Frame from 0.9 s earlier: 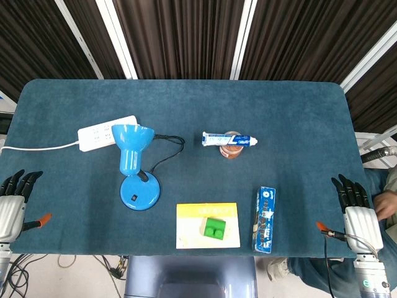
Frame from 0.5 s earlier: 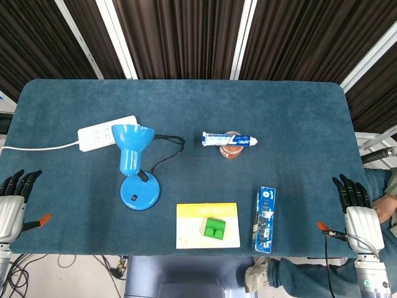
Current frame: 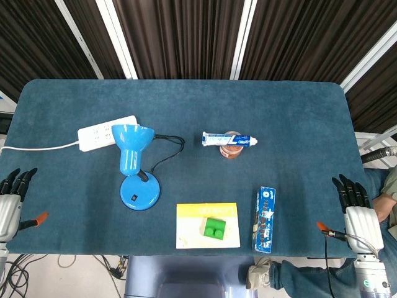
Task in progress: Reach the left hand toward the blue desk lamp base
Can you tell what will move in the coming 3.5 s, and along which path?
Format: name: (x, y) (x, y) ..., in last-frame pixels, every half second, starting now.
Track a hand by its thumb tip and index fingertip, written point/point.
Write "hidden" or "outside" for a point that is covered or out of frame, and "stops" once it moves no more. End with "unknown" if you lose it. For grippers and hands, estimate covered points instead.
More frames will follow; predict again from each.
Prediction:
left robot hand: (48, 213)/(37, 168) (55, 213)/(47, 169) (88, 214)/(97, 185) (110, 221)/(124, 199) (119, 221)/(134, 199) (122, 220)/(136, 198) stops

